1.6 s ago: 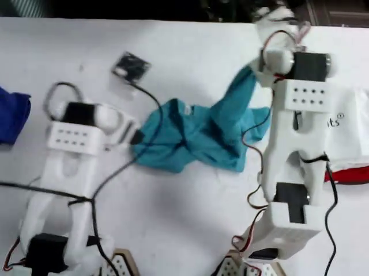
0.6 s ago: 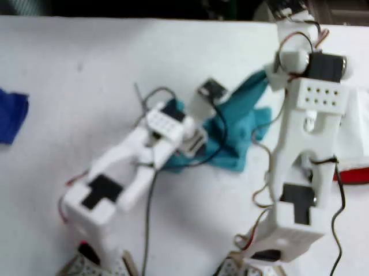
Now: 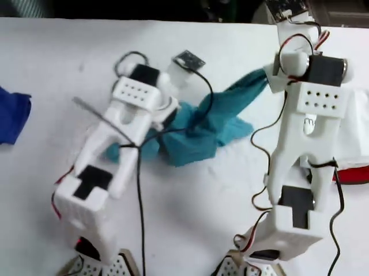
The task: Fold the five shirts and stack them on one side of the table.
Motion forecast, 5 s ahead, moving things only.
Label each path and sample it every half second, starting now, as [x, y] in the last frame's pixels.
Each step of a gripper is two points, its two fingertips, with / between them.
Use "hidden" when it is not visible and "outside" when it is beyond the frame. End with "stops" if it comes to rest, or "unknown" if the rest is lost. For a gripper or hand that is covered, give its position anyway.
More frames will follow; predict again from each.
teal printed shirt: [189, 131] [176, 135] [163, 140] [164, 139] [163, 138] [165, 139] [167, 141] [167, 143] stops
left gripper: [172, 123]/[168, 124] [160, 131]/[155, 129] [149, 139]/[142, 133] [150, 148]/[144, 144] [145, 132]/[141, 132] [152, 130]/[145, 129] [162, 138]/[152, 136] [159, 164]/[149, 153] [167, 179]/[158, 163] [178, 190]/[171, 170] [177, 178]/[172, 171]
right gripper: [268, 75]/[271, 77] [256, 78]/[259, 80] [244, 81]/[247, 83] [247, 73]/[250, 75] [246, 70]/[249, 72] [263, 78]/[266, 81] [271, 82]/[274, 84] [266, 79]/[270, 81] [263, 79]/[267, 82] [261, 81]/[264, 83] [261, 82]/[264, 84]

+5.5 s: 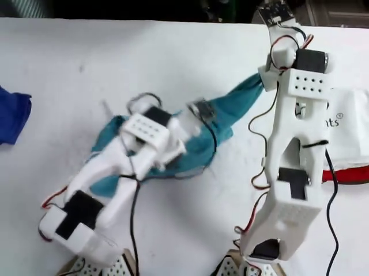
teal printed shirt: [166, 144] [161, 121] [153, 114] [156, 127] [162, 159] [151, 163] [141, 161] stops
left gripper: [171, 167]/[168, 166] [107, 84]/[103, 81] [56, 58]/[50, 55] [58, 87]/[51, 85] [74, 162]/[71, 161] [59, 171]/[56, 170] [38, 167]/[35, 164] stops
right gripper: [262, 79]/[265, 82] [271, 67]/[276, 66] [281, 84]/[288, 82] [278, 98]/[285, 97] [244, 139]/[248, 140] [226, 164]/[232, 167] [204, 152]/[212, 162] [171, 153]/[180, 168] [166, 154]/[177, 171] [172, 154]/[181, 168] [169, 156]/[179, 168]

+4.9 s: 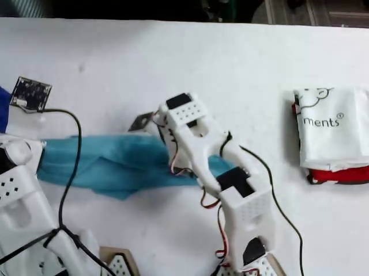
teal printed shirt: [140, 163] [140, 163] [140, 162] [140, 162] [137, 144] [134, 126] [141, 128] [151, 135] [152, 135] [150, 134] [149, 131]
left gripper: [39, 168]/[36, 165] [39, 168]/[36, 165] [39, 168]/[36, 165] [39, 168]/[36, 165] [28, 131]/[24, 128] [18, 94]/[13, 91] outside outside outside outside [67, 55]/[61, 56]
right gripper: [168, 155]/[179, 169] [171, 158]/[178, 165] [173, 158]/[177, 161] [173, 152]/[178, 155] [190, 121]/[196, 122] [207, 90]/[214, 89] [265, 95]/[274, 93] [332, 109]/[345, 107] [308, 103]/[319, 101] [261, 92]/[269, 91] [223, 80]/[229, 80]

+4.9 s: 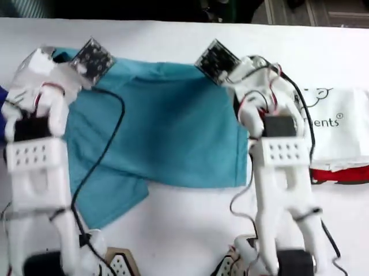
teal printed shirt: [149, 132] [149, 124] [149, 125] [149, 137] [149, 147] stops
left gripper: [63, 56]/[57, 56] [83, 53]/[77, 53] [95, 71]/[89, 70] [94, 120]/[89, 117] [93, 162]/[88, 158] [90, 170]/[83, 166] [86, 166]/[77, 160] [83, 162]/[70, 155] [79, 170]/[65, 160] [83, 174]/[66, 163] [88, 153]/[75, 147]
right gripper: [224, 83]/[229, 83] [220, 66]/[225, 67] [221, 68]/[226, 69] [230, 96]/[235, 97] [238, 116]/[243, 119] [242, 110]/[246, 113] [240, 114]/[246, 119] [238, 119]/[246, 124] [235, 118]/[244, 124] [225, 121]/[234, 127] [215, 118]/[222, 122]

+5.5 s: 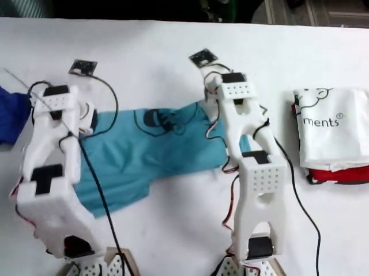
teal printed shirt: [151, 149] [152, 148] [152, 148] [152, 148] [152, 148] [152, 148] [152, 148] [153, 146] [156, 143] [159, 140] [160, 138]
left gripper: [94, 126]/[85, 126] [84, 125]/[78, 124] [33, 114]/[24, 115] outside outside outside outside outside outside outside outside
right gripper: [206, 113]/[212, 116] [217, 102]/[223, 105] [197, 97]/[204, 104] [151, 143]/[160, 153] [105, 189]/[117, 201] [95, 204]/[105, 215] [93, 212]/[102, 220] [93, 196]/[97, 199] [93, 176]/[97, 179] [101, 155]/[105, 158] [112, 134]/[116, 137]

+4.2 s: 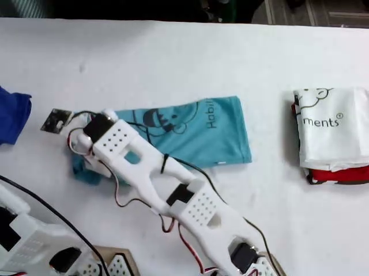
right gripper: [94, 168]/[98, 171] [105, 147]/[110, 150] [117, 128]/[122, 132] [131, 122]/[136, 127] [114, 125]/[119, 130] [114, 118]/[120, 122] [104, 121]/[110, 125] [90, 135]/[96, 140] [97, 136]/[103, 141] [138, 123]/[144, 128] [120, 129]/[127, 134]

